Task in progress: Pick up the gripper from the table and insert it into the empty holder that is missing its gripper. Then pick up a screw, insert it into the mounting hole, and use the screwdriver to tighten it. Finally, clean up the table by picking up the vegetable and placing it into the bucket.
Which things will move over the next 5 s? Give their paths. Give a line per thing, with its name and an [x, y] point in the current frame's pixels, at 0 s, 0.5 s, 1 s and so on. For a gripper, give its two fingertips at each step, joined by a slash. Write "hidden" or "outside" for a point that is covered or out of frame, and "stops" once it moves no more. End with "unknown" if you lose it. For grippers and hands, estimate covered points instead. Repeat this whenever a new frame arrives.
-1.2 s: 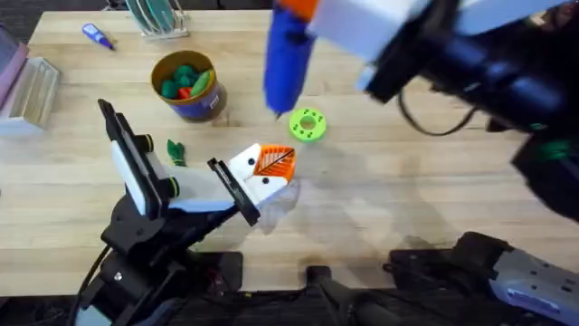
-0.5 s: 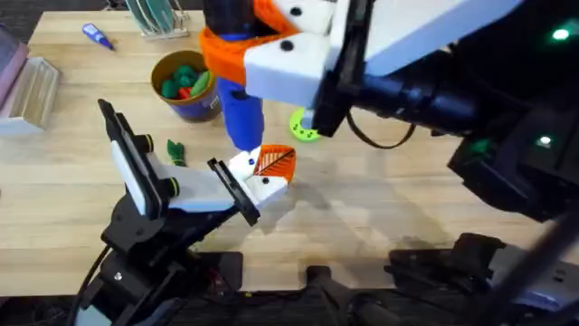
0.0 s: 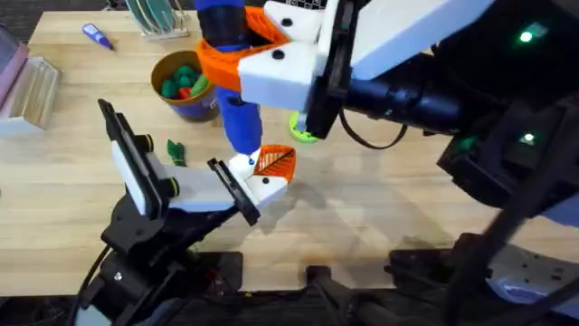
blue electric screwdriver: [228, 56] [227, 59] [226, 61] [225, 62] hidden hidden hidden hidden hidden hidden [374, 91]
left gripper: [293, 149]/[295, 152] [293, 149]/[295, 152] [293, 149]/[295, 152] [293, 149]/[295, 152] [293, 149]/[295, 152] [293, 149]/[295, 152] [293, 149]/[295, 152] [293, 149]/[295, 152] [287, 145]/[295, 153] [271, 137]/[296, 155] [255, 129]/[297, 158]
right gripper: [197, 46]/[222, 20] [197, 51]/[221, 25] [197, 57]/[220, 30] [222, 60]/[242, 33] [287, 60]/[298, 31] [352, 60]/[355, 30] [371, 73]/[374, 37] [360, 94]/[369, 51] [353, 109]/[370, 63] [354, 113]/[377, 72] [355, 118]/[385, 81]

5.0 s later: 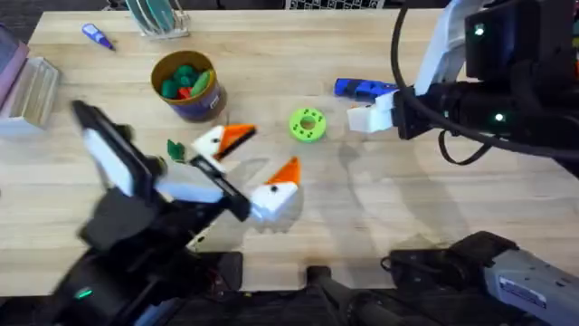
dark green toy vegetable: [178, 162] [178, 162] [178, 162] [178, 162] [178, 162] [174, 163] [173, 163] [160, 156] [148, 97] [155, 66] [171, 76]
left gripper: [255, 129]/[297, 158] [184, 126]/[241, 126] [156, 144]/[217, 121] [150, 156]/[206, 134] [148, 167]/[198, 147] [146, 174]/[191, 149] [160, 167]/[185, 154] [154, 154]/[167, 148] [143, 92]/[156, 87] [144, 63]/[170, 55] [151, 75]/[196, 62]

